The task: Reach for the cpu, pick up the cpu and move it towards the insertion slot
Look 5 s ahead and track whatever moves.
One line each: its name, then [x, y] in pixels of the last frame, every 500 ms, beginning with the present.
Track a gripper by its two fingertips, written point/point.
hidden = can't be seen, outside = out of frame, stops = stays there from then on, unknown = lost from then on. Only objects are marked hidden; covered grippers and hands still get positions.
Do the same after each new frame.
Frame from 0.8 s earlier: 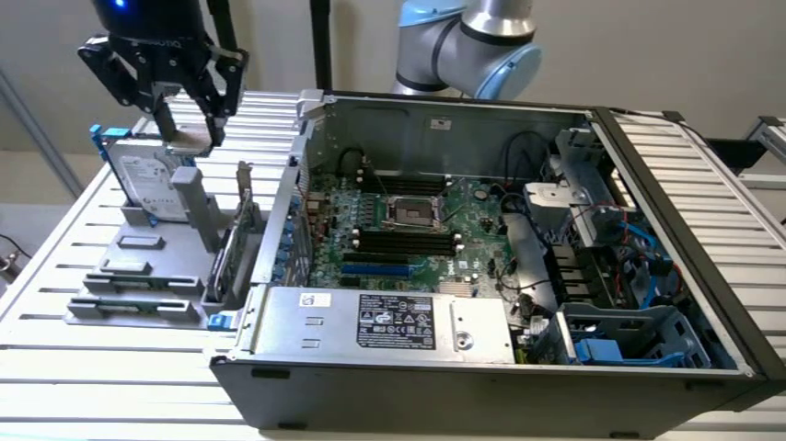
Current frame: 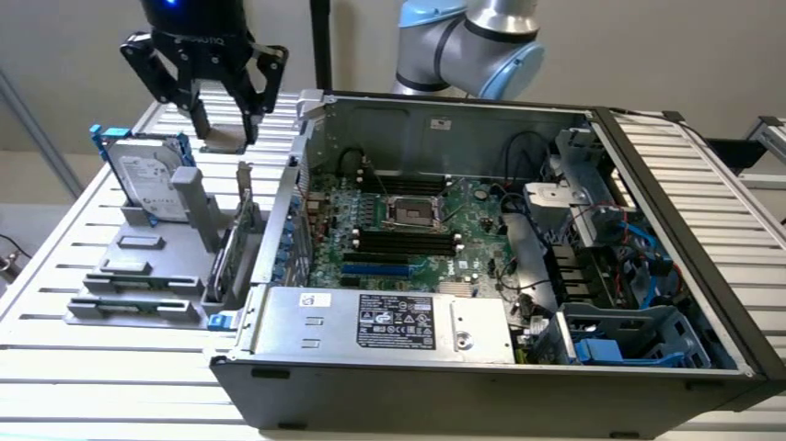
square silver CPU chip: [225, 140] [247, 140] [269, 140] [291, 140] [313, 140] [335, 141] [356, 139] [371, 134] [384, 129] [394, 125] [408, 123]
gripper: [252, 140]/[210, 136] [273, 140]/[231, 136] [295, 140]/[253, 137] [316, 141]/[275, 138] [337, 142]/[296, 138] [358, 142]/[317, 139] [378, 141]/[338, 138] [392, 136]/[354, 133] [403, 131]/[366, 128] [414, 126]/[377, 123] [426, 125]/[390, 122]

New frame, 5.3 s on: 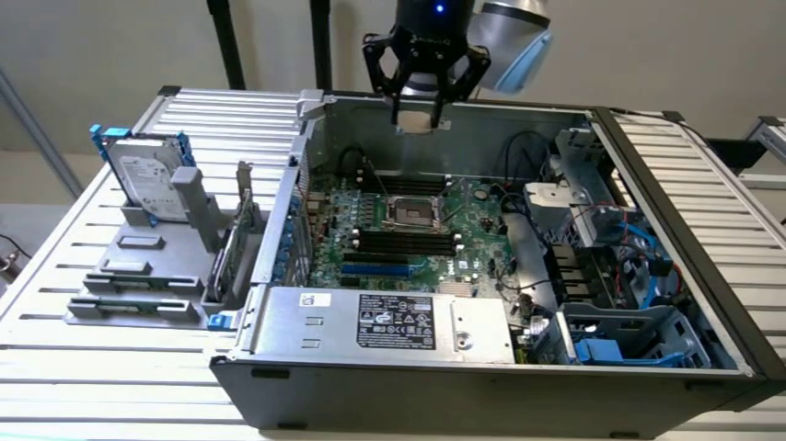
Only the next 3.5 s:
square silver CPU chip: [414, 123] [421, 124] [426, 127] [430, 130] stops
gripper: [431, 125]/[397, 122] [438, 127]/[403, 124] [442, 129]/[408, 127] stops

